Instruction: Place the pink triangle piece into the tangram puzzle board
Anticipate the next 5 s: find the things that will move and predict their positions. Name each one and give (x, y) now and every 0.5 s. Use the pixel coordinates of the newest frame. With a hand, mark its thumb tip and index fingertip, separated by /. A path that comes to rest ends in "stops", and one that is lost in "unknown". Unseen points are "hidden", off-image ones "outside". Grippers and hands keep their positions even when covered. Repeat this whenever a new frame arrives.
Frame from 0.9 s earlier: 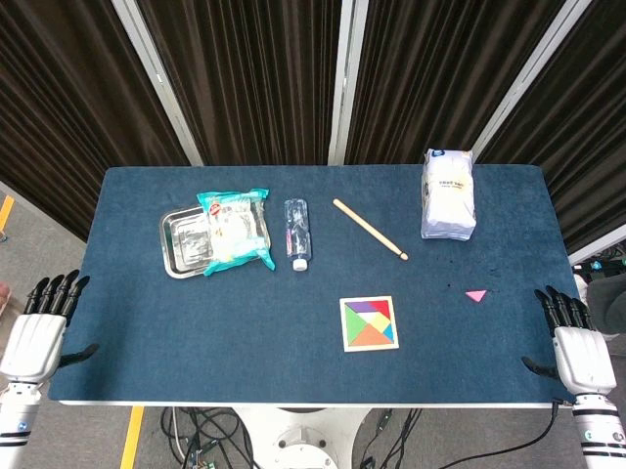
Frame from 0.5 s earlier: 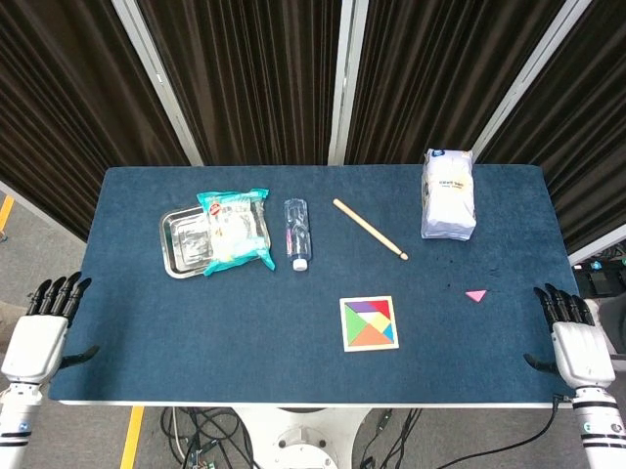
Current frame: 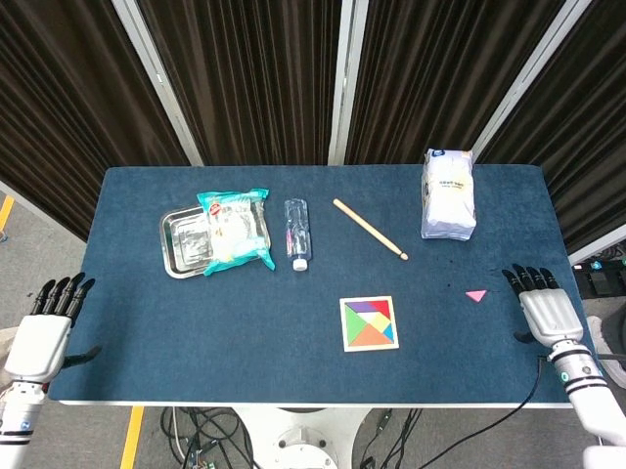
pink triangle piece: (476, 295) (476, 295) (476, 295) (476, 295) (476, 295) (476, 295) (475, 295) (470, 293) (436, 300) (406, 308) (386, 315)
right robot hand: (515, 334)/(503, 271) (493, 321)/(479, 266) (478, 310)/(465, 267) (478, 306)/(468, 276) (479, 305)/(472, 282) (479, 303)/(474, 285) (479, 303)/(474, 287) (473, 301)/(469, 285) (442, 308)/(435, 291) (411, 317)/(404, 299) (389, 323)/(384, 306)

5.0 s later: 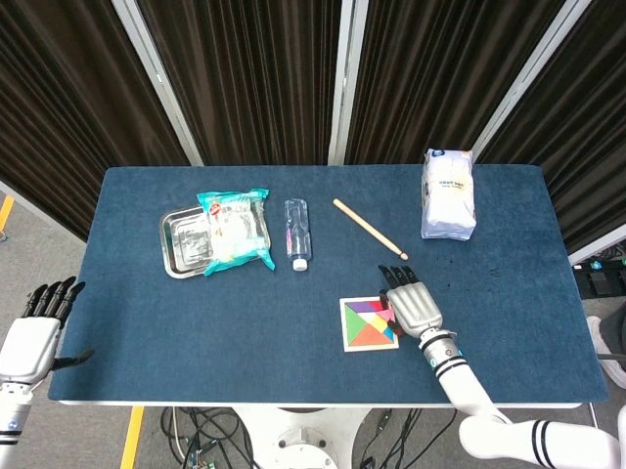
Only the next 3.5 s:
pink triangle piece: (386, 315) (378, 315) (373, 314) (372, 313) (369, 315) stops
right robot hand: (389, 323)/(384, 306) (381, 323)/(377, 307) (376, 323)/(372, 306) (375, 322)/(371, 305) (372, 324)/(368, 307) stops

